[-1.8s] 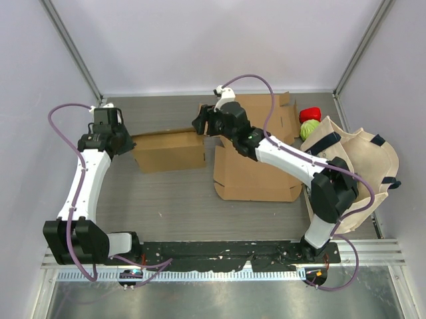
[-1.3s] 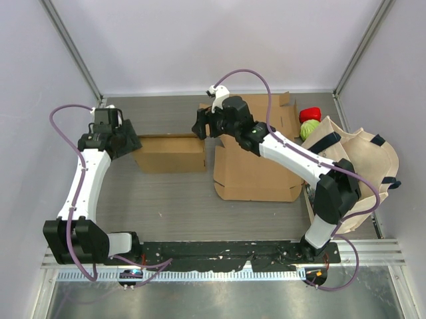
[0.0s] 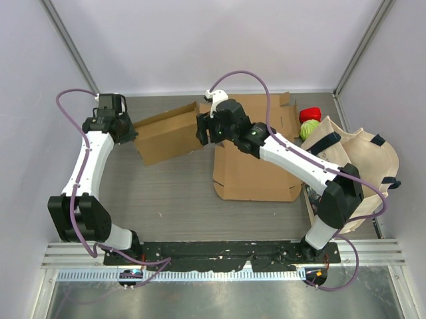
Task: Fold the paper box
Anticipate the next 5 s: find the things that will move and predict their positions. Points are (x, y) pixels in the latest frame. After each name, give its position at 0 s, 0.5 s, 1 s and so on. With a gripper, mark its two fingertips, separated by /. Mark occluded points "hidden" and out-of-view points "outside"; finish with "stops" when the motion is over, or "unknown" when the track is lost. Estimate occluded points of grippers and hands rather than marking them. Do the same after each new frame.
robot's left gripper: (133, 138)/(133, 138) (132, 138)/(133, 138) (133, 138)/(133, 138) (134, 138)/(134, 138) (134, 138)/(134, 138) (134, 139)/(134, 138) (135, 139)/(135, 139) (130, 146)/(142, 141) (126, 125)/(128, 123) (141, 134)/(141, 133) (134, 135)/(139, 126)
robot's right gripper: (199, 134)/(214, 128) (196, 115)/(207, 110) (201, 113)/(201, 113) (201, 115)/(201, 115) (198, 118)/(204, 115) (192, 110)/(210, 114) (193, 105)/(206, 110) (196, 111)/(207, 114) (195, 111)/(205, 113) (195, 112)/(204, 114) (199, 109)/(209, 111)

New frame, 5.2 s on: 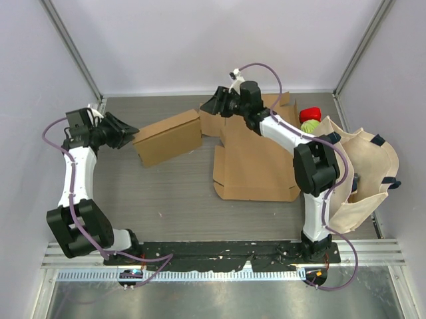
folded brown cardboard box: (167, 138) (167, 138) (167, 138) (167, 138) (167, 152) (165, 160) (151, 142) (139, 126) stops
robot's left gripper: (134, 136)/(138, 130) (136, 139)/(138, 136) (135, 139)/(138, 135) (135, 139)/(138, 134) (135, 149)/(139, 144) (116, 166)/(130, 150) (131, 171)/(139, 160) (109, 133)/(116, 122) (93, 134)/(106, 120) (126, 126)/(144, 115) (207, 169)/(224, 168)
robot's right gripper: (200, 109)/(209, 111) (199, 116)/(210, 117) (196, 110)/(204, 111) (197, 117)/(205, 117) (191, 125)/(199, 124) (191, 164)/(204, 161) (184, 146)/(192, 147) (160, 120)/(169, 121) (161, 119)/(178, 119) (214, 109)/(236, 108) (261, 142)/(284, 142)

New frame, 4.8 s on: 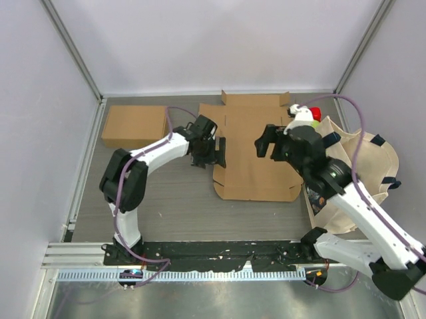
unfolded cardboard box blank: (254, 146) (254, 130) (229, 135) (212, 150) (214, 160) (214, 165) (214, 165) (216, 164) (222, 165) (226, 170) (223, 173)
robot's left gripper: (206, 166)/(225, 165) (222, 152)/(223, 152) (200, 130)/(200, 130) (177, 174)/(177, 174) (177, 180)/(178, 180) (163, 152)/(182, 150) (180, 115)/(195, 113) (190, 112)/(190, 112) (194, 90)/(194, 90) (196, 106)/(196, 106) (199, 105)/(199, 105)
robot's right gripper: (257, 142)/(279, 142) (260, 151)/(283, 151) (253, 155)/(275, 152) (244, 170)/(265, 168) (254, 159)/(272, 165) (257, 139)/(273, 141) (262, 134)/(263, 135) (263, 132)/(264, 132) (265, 111)/(285, 111) (236, 98)/(251, 89) (228, 113)/(237, 100)

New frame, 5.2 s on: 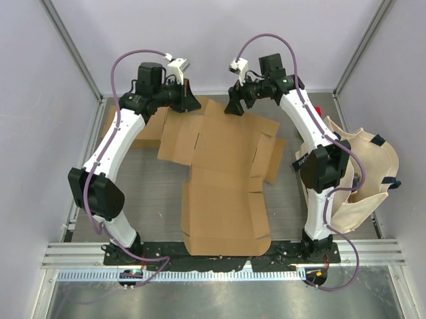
unfolded cardboard box blank: (222, 174) (214, 173) (203, 174) (206, 171) (211, 167) (213, 168) (215, 169) (217, 171) (216, 173) (219, 178) (229, 182)
robot's left gripper: (201, 106)/(201, 106) (202, 102)/(202, 102) (198, 105)/(198, 106) (187, 125)/(196, 125) (173, 112)/(183, 107) (191, 99)/(200, 101) (195, 108)/(196, 108) (190, 114)/(190, 114) (187, 118)/(188, 118) (186, 123)/(186, 123) (180, 143)/(180, 143)
robot's right gripper: (225, 112)/(233, 100) (220, 118)/(223, 112) (221, 120)/(221, 120) (223, 117)/(223, 116) (221, 115)/(222, 114) (220, 115)/(220, 115) (218, 114)/(218, 113) (221, 110)/(240, 105) (207, 127)/(218, 140) (213, 120)/(217, 134) (212, 134)/(213, 134)

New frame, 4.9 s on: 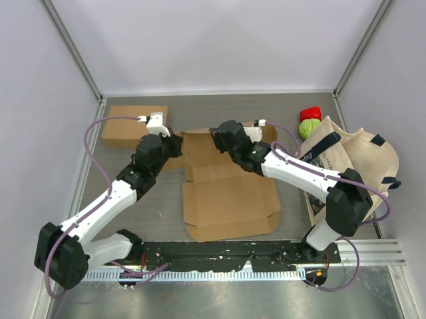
unfolded cardboard box blank: (228, 183) (233, 180) (241, 178) (243, 179) (242, 179) (245, 178) (229, 172) (239, 178) (240, 167) (241, 156) (249, 165)
robot's left gripper: (181, 137)/(182, 137) (176, 149)/(186, 148) (154, 160)/(174, 154) (169, 161)/(184, 160) (185, 155)/(185, 155) (191, 157)/(191, 157) (175, 138)/(175, 138) (185, 153)/(186, 153) (178, 142)/(178, 142) (189, 148)/(189, 148) (205, 152)/(206, 152)
robot's right gripper: (213, 129)/(213, 131) (217, 137)/(217, 137) (230, 141)/(230, 141) (232, 141)/(232, 141) (231, 140)/(231, 140) (231, 138)/(231, 138) (219, 133)/(219, 133) (219, 139)/(220, 139) (226, 122)/(226, 122) (223, 117)/(223, 117) (227, 124)/(228, 124)

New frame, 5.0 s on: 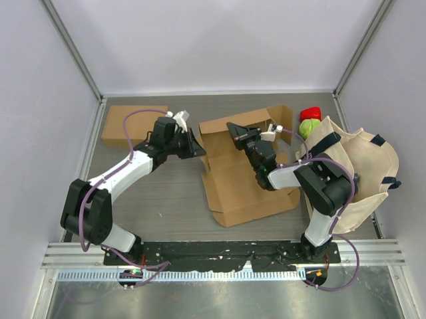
unfolded cardboard box blank: (249, 165) (252, 173) (253, 174) (254, 175) (253, 174) (247, 168) (244, 169) (243, 168) (242, 167) (238, 169) (238, 171)
robot's left gripper: (205, 152)/(206, 152) (202, 161)/(207, 161) (187, 153)/(194, 152) (194, 167)/(205, 167) (203, 157)/(216, 159) (203, 150)/(203, 150) (190, 159)/(201, 158) (191, 147)/(209, 149) (202, 136)/(204, 136) (194, 141)/(201, 140) (200, 143)/(201, 143)
robot's right gripper: (228, 124)/(228, 124) (238, 136)/(238, 136) (241, 139)/(241, 139) (240, 139)/(240, 139) (240, 138)/(240, 139) (235, 139)/(235, 139) (232, 135)/(232, 135) (232, 131)/(232, 131) (229, 128)/(229, 128) (227, 129)/(227, 129) (229, 133)/(229, 133)

